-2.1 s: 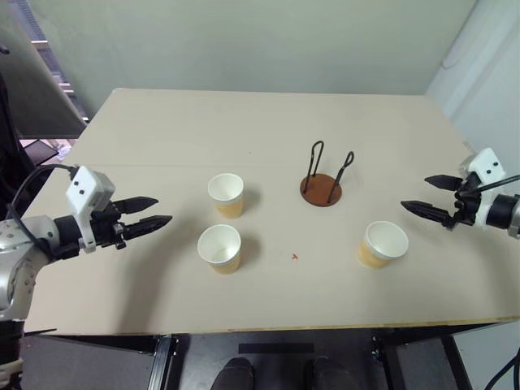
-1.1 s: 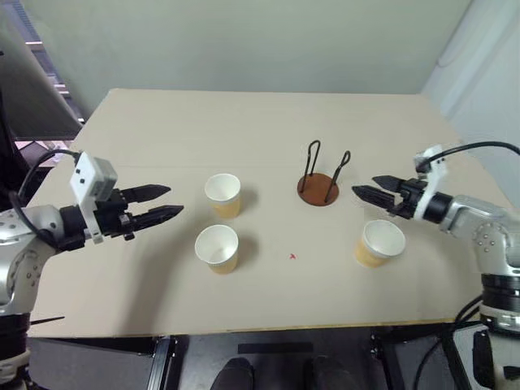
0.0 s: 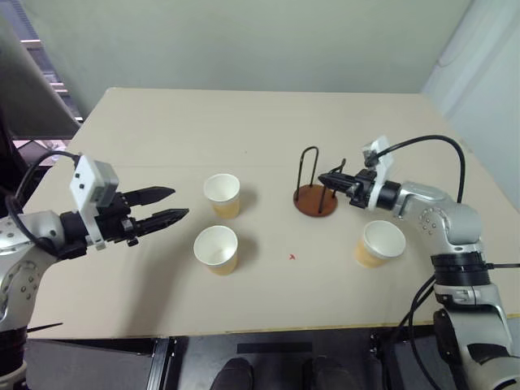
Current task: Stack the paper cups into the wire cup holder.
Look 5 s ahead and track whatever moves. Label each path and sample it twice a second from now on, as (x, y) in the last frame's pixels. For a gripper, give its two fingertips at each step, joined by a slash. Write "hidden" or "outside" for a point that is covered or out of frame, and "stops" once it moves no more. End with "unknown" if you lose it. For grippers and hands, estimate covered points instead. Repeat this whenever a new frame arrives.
wire cup holder with wooden base: (318, 186) (297, 231) (291, 240) (287, 241) (285, 240) (284, 238) stops
orange and white paper cup: (380, 244) (376, 244) hidden (373, 243) (373, 243) (374, 243) (377, 244) (372, 242) (365, 230) (318, 169) (303, 192)
left gripper: (175, 190)/(189, 210) (200, 202)/(208, 225) (214, 208)/(220, 233) (217, 208)/(221, 233) (217, 207)/(220, 233) (220, 205)/(223, 231) (226, 203)/(228, 229) (226, 202)/(228, 229) (226, 206)/(228, 232) (214, 203)/(219, 229) (211, 211)/(216, 236)
right gripper: (323, 175)/(318, 177) (301, 226)/(299, 230) (294, 238)/(292, 243) (293, 240)/(292, 245) (292, 235)/(293, 245) (310, 226)/(316, 248) (344, 216)/(357, 254) (366, 243)/(375, 279) (368, 238)/(365, 248) (328, 179)/(321, 193) (312, 202)/(308, 214)

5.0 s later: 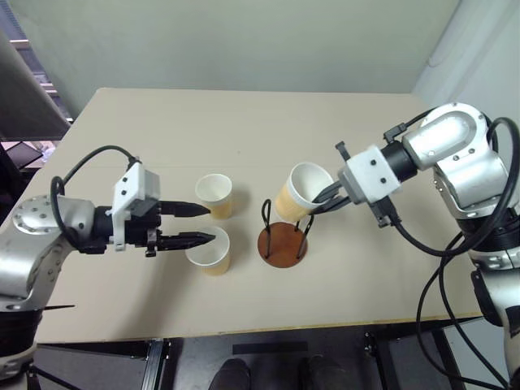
orange and white paper cup: (303, 192) (294, 214) (288, 230) (289, 229) (290, 228) (291, 227) (292, 227) (294, 228) (296, 228) stops
orange and white paper cup: (209, 250) (209, 250) (208, 250) (207, 249) (205, 249) (207, 241) (213, 221) (232, 192) (260, 198) (288, 203) (293, 211)
orange and white paper cup: (214, 196) (214, 196) (215, 196) (217, 195) (218, 195) (218, 195) (219, 195) (221, 195) (224, 194) (227, 193) (229, 193)
left gripper: (211, 211)/(216, 236) (210, 210)/(215, 235) (211, 211)/(215, 236) (214, 216)/(215, 238) (218, 221)/(215, 240) (222, 218)/(220, 232) (228, 203)/(227, 210) (248, 177)/(247, 181) (278, 184)/(276, 187) (308, 190)/(305, 194) (314, 191)/(308, 201)
right gripper: (312, 202)/(308, 214) (301, 201)/(308, 220) (303, 203)/(318, 233) (329, 210)/(340, 253) (355, 218)/(362, 274) (369, 217)/(371, 279) (378, 213)/(376, 275) (382, 210)/(378, 272) (384, 214)/(378, 275) (387, 219)/(377, 278) (388, 218)/(378, 277)

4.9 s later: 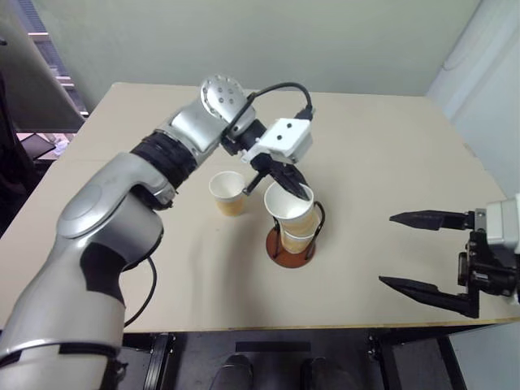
orange and white paper cup: (292, 208) (301, 223) stops
orange and white paper cup: (228, 193) (231, 193) (232, 193) (234, 193) (233, 193) (247, 169) (276, 152) (296, 196) (298, 204) (301, 211) (306, 218)
left gripper: (311, 196)/(309, 200) (327, 172)/(307, 203) (239, 141)/(234, 171) (239, 157)/(236, 185) (240, 171)/(238, 193) (254, 152)/(253, 156) (288, 133)/(286, 136) (314, 178)/(312, 182) (291, 172)/(288, 185) (268, 165)/(263, 189) (236, 175)/(232, 205)
right gripper: (388, 219)/(379, 277) (384, 217)/(374, 276) (379, 206)/(371, 262) (378, 205)/(371, 261) (379, 203)/(371, 259) (383, 203)/(374, 257) (389, 202)/(378, 255) (394, 206)/(382, 259) (391, 204)/(380, 254) (389, 202)/(378, 248) (386, 201)/(376, 242)

